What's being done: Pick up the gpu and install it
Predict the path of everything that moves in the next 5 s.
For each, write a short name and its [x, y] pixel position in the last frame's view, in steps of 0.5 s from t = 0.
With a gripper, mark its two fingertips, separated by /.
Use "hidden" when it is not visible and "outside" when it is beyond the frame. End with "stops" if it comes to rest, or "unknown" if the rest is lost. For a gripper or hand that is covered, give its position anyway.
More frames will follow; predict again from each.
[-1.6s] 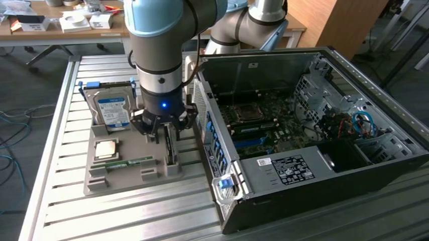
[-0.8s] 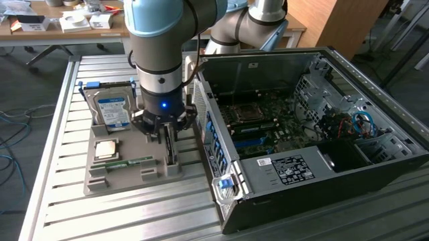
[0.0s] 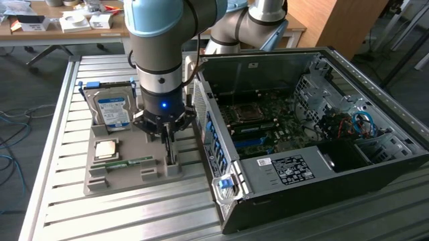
graphics card: [168, 142] [168, 142] [168, 141] [168, 141] [168, 138] [167, 135] [167, 131] [166, 126] [166, 121] [166, 116] [166, 111]
gripper: [172, 140]/[166, 141] [172, 140]/[166, 141] [172, 140]/[166, 141] [172, 139]/[165, 140] [172, 137]/[165, 138] [172, 133]/[165, 134] [172, 128]/[164, 129] [171, 123]/[164, 124] [171, 119]/[163, 120] [171, 114]/[163, 115] [170, 109]/[162, 110]

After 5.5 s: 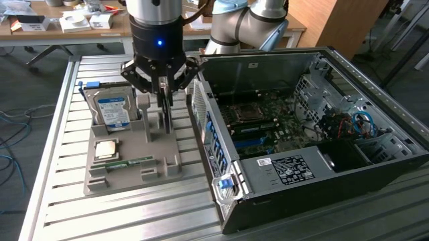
graphics card: [166, 106] [165, 99] [165, 92] [164, 86] [164, 79] [164, 77] [164, 75] [167, 75] [172, 74] [176, 74] [180, 73]
gripper: [170, 104]/[162, 105] [170, 98]/[161, 99] [169, 90]/[160, 91] [169, 84]/[160, 85] [168, 80]/[159, 81] [168, 77]/[159, 78] [168, 77]/[159, 78] [170, 77]/[161, 78] [174, 77]/[165, 77] [178, 76]/[169, 77] [183, 76]/[174, 76]

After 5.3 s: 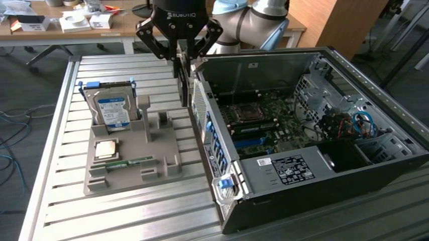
graphics card: [183, 73] [192, 72] [200, 71] [209, 71] [217, 70] [227, 69] [236, 68] [245, 67] [254, 67] [264, 66] [270, 65]
gripper: [186, 75]/[177, 76] [192, 75]/[183, 76] [199, 74]/[190, 75] [206, 73]/[198, 74] [219, 72]/[211, 73] [228, 71]/[220, 72] [238, 71]/[230, 71] [250, 69]/[242, 70] [258, 69]/[251, 69] [266, 68]/[259, 68] [273, 67]/[266, 68]

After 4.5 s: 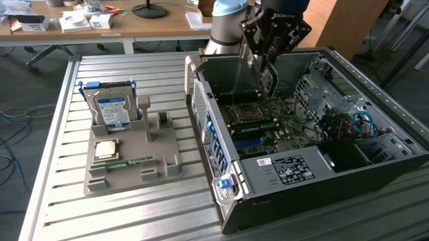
graphics card: [264, 66] [270, 65] [277, 64] [283, 63] [290, 62] [297, 61] [304, 61] [306, 60] [308, 60] stops
gripper: [266, 68]/[259, 68] [273, 67]/[266, 68] [280, 66]/[273, 67] [287, 66]/[280, 66] [295, 65]/[288, 66] [302, 64]/[296, 65] [310, 64]/[303, 64] [313, 63]/[307, 64] [314, 63]/[308, 64] stops

